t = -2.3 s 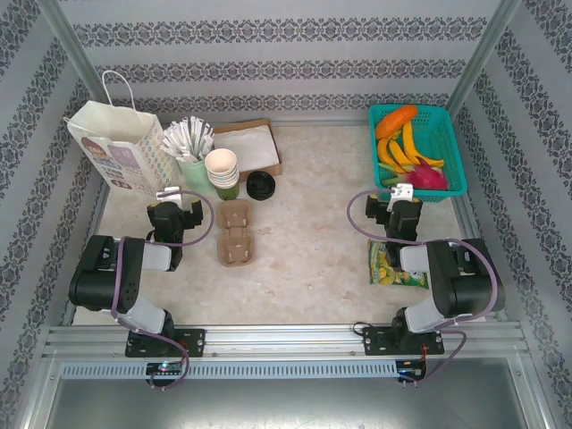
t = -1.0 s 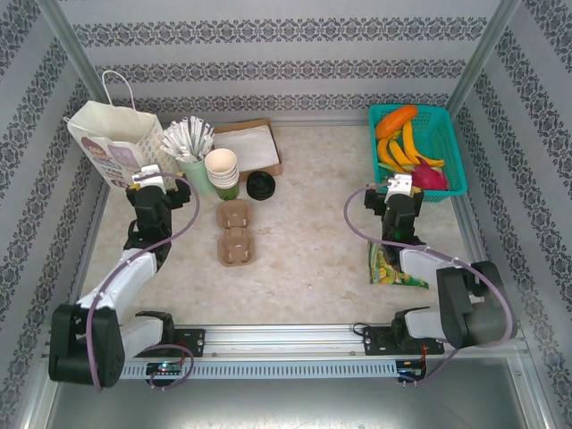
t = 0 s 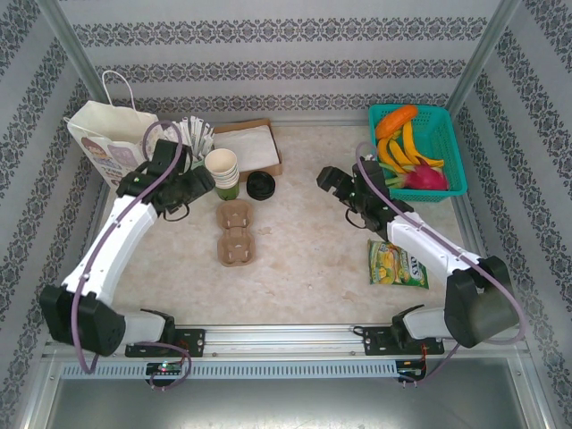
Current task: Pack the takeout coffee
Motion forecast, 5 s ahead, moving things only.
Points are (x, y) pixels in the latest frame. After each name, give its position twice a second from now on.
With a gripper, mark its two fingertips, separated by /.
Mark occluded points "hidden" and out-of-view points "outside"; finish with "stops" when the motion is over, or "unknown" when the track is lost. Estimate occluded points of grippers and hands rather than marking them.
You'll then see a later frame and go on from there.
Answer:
green paper cup: (223, 166) (223, 166) (223, 166) (224, 167) (222, 163) (213, 154) (220, 163) (250, 199) (273, 227) stops
robot's left gripper: (183, 198)/(207, 183) (196, 178)/(214, 170) (206, 171)/(212, 169) (208, 167)/(209, 167) (201, 165)/(202, 165) (197, 154)/(197, 154) (190, 157)/(191, 157) (234, 197)/(235, 197) (256, 224)/(257, 224) stops
robot's right gripper: (324, 176)/(348, 191) (319, 171)/(344, 184) (329, 172)/(357, 184) (332, 172)/(360, 184) (323, 171)/(353, 180) (317, 171)/(347, 179) (314, 171)/(343, 178) (324, 174)/(354, 177) (334, 178)/(362, 185) (319, 183)/(348, 189) (316, 183)/(345, 187)

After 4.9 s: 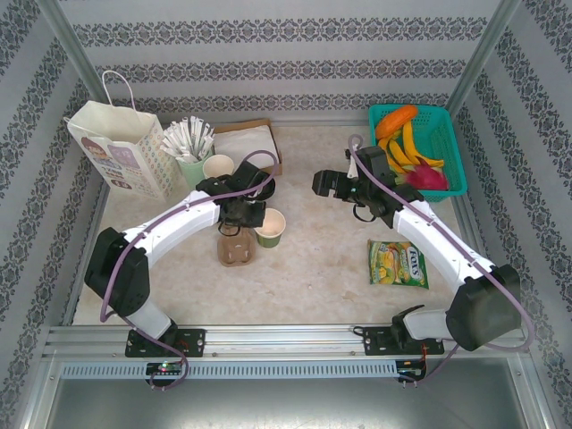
black plastic lid: (260, 184) (260, 184) (260, 184) (260, 184) (259, 183) (259, 180) (260, 178) (260, 179) (262, 177) (263, 175) (266, 172)
robot's left gripper: (255, 220)/(256, 220) (257, 225)/(261, 226) (239, 218)/(270, 222) (196, 227)/(226, 214) (187, 227)/(216, 210) (187, 227)/(216, 210) (192, 230)/(222, 214) (207, 224)/(237, 212) (221, 211)/(250, 201) (221, 192)/(251, 185) (231, 187)/(255, 181)
robot's right gripper: (317, 182)/(346, 187) (305, 182)/(334, 184) (285, 182)/(305, 182) (270, 179)/(281, 179) (268, 183)/(275, 183) (272, 180)/(274, 180) (271, 175)/(275, 175) (271, 176)/(273, 176) (273, 173)/(274, 173) (272, 169)/(274, 169) (277, 169)/(279, 168)

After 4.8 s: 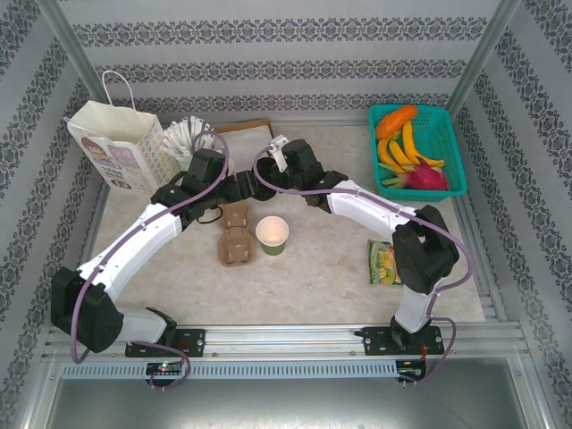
black plastic lid: (266, 172) (265, 173) (265, 171) (265, 162) (275, 145) (284, 129) (287, 125) (289, 127) (291, 126) (299, 131) (306, 141)
robot's left gripper: (224, 189)/(251, 183) (240, 180)/(258, 176) (250, 179)/(257, 177) (252, 175)/(254, 174) (259, 144)/(261, 145) (269, 126)/(271, 128) (272, 122)/(274, 123) (274, 124)/(275, 126) (273, 125)/(276, 128) (256, 133)/(283, 156) (235, 142)/(265, 151)
robot's right gripper: (277, 167)/(278, 166) (278, 168)/(279, 168) (278, 167)/(279, 166) (275, 165)/(284, 162) (303, 133)/(315, 153) (297, 120)/(287, 146) (303, 114)/(292, 129) (307, 122)/(300, 130) (305, 121)/(303, 123) (315, 114)/(313, 116) (309, 140)/(310, 141)

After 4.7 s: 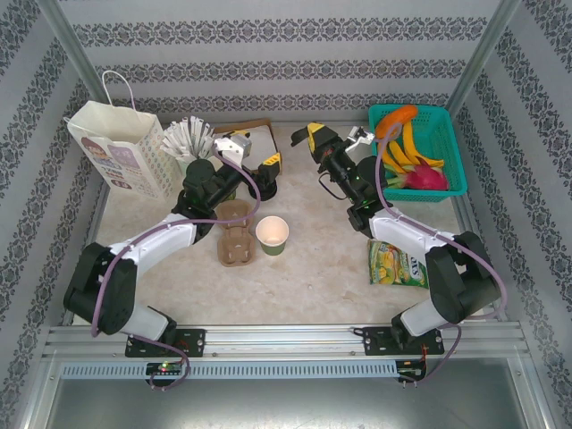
black plastic lid: (304, 135) (307, 144) (310, 154) (298, 160) (289, 158) (282, 155) (279, 155) (277, 160) (270, 179) (264, 209) (269, 225)
robot's left gripper: (250, 135)/(278, 154) (233, 142)/(263, 145) (249, 156)/(270, 156) (263, 160)/(271, 158) (268, 156)/(271, 155) (273, 156)/(274, 156) (275, 159)/(275, 159) (273, 162)/(273, 162) (256, 180)/(256, 180) (251, 210)/(251, 210) (257, 224)/(257, 224)
robot's right gripper: (311, 126)/(310, 127) (319, 145)/(320, 146) (313, 153)/(313, 153) (300, 162)/(300, 162) (287, 158)/(287, 158) (281, 159)/(280, 159) (278, 161)/(278, 161) (290, 157)/(291, 150) (304, 166)/(327, 170) (315, 190)/(343, 200) (307, 211)/(330, 223)

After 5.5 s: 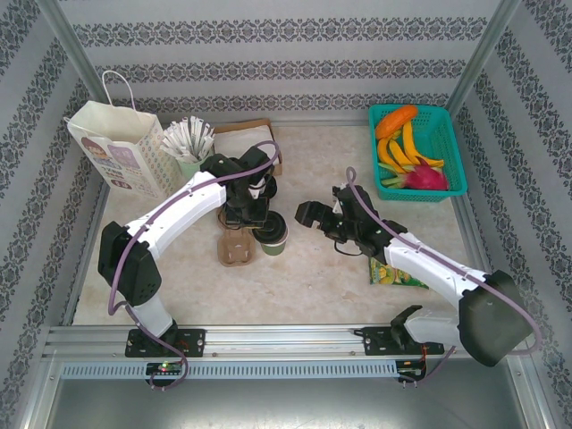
robot's right gripper: (298, 214)/(320, 226) (291, 216)/(313, 227) (276, 219)/(296, 228) (272, 221)/(291, 230) (289, 223)/(306, 233) (289, 233)/(300, 239) (288, 233)/(297, 238) (288, 233)/(296, 238) (288, 234)/(296, 240) (287, 232)/(297, 239) (285, 200)/(295, 208)

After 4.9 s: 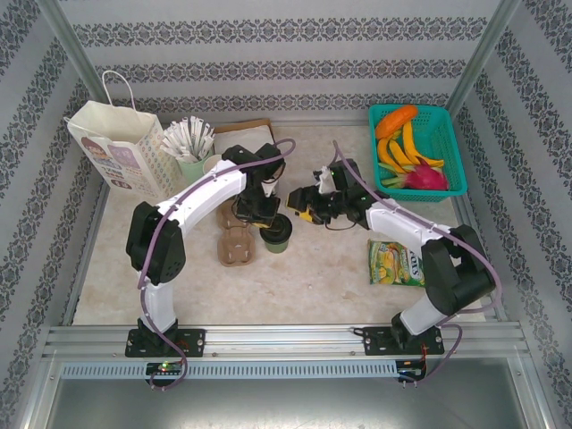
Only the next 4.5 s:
robot's right gripper: (286, 206)/(296, 214) (284, 212)/(292, 218) (284, 215)/(292, 221) (286, 218)/(293, 224) (284, 221)/(292, 226) (284, 224)/(291, 228) (284, 213)/(300, 220) (283, 238)/(304, 238) (280, 236)/(299, 233) (279, 238)/(298, 234)

